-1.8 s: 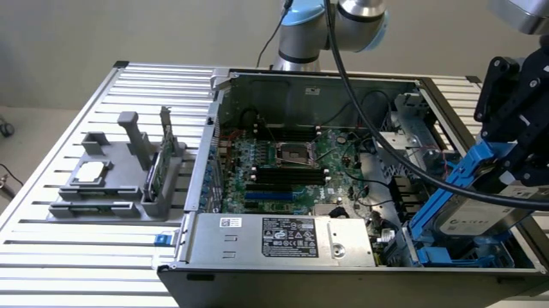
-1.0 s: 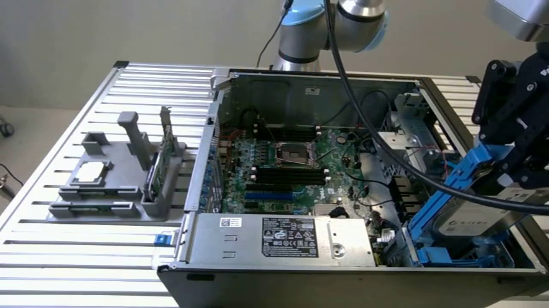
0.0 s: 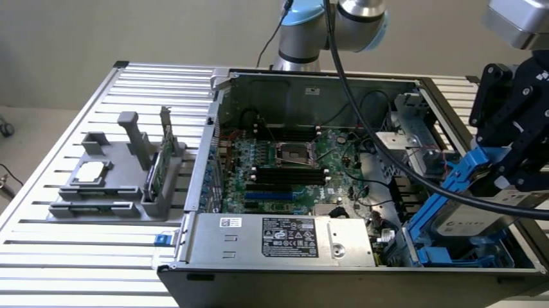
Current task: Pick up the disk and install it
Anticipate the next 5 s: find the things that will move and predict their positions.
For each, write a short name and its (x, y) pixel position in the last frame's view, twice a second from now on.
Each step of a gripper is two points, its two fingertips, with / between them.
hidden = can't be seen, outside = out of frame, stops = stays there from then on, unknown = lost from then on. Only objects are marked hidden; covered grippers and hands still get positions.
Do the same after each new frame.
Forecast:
gripper: (466, 178)/(477, 197) (466, 178)/(477, 197) (470, 174)/(481, 193) (471, 173)/(482, 192) (476, 173)/(487, 192) (477, 175)/(488, 193) (474, 175)/(485, 194) (473, 176)/(484, 194) (471, 177)/(482, 196) (469, 180)/(479, 198) (466, 183)/(476, 201)

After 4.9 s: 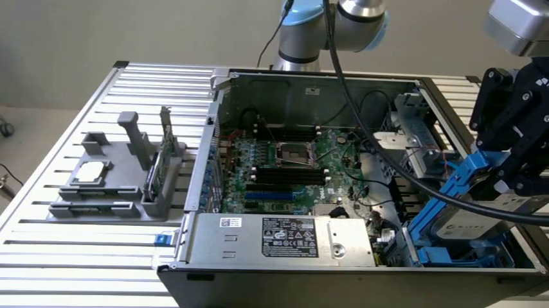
hard disk in blue caddy: (476, 201) (474, 203) (473, 204) (471, 205) (470, 207) (468, 209) (466, 212) (463, 215) (460, 219) (456, 223) (453, 226)
gripper: (466, 182)/(477, 201) (464, 184)/(475, 203) (463, 186)/(472, 204) (460, 186)/(470, 204) (458, 188)/(467, 206) (455, 191)/(464, 208) (452, 194)/(461, 212) (448, 198)/(457, 216) (445, 202)/(453, 219) (441, 206)/(449, 223) (437, 210)/(445, 227)

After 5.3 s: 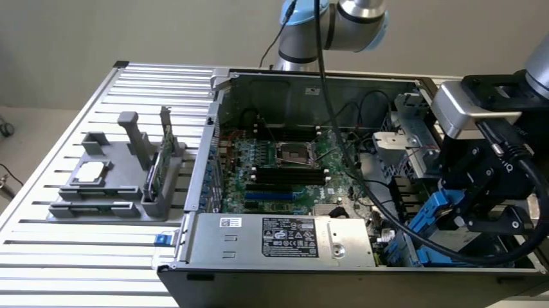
hard disk in blue caddy: (451, 228) (447, 234) (444, 238) (441, 242) (438, 245) stops

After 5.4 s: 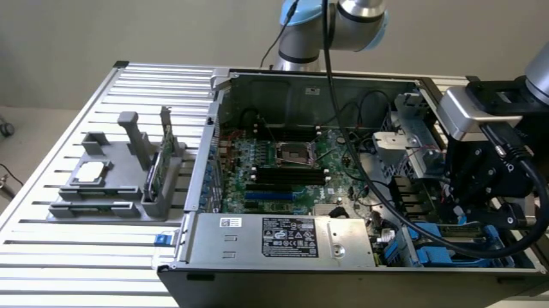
gripper: (443, 216)/(444, 219) (444, 217)/(444, 217) (444, 216)/(445, 218) (446, 212)/(448, 218) (450, 203)/(454, 215) (456, 194)/(462, 210) (458, 193)/(462, 209) stops

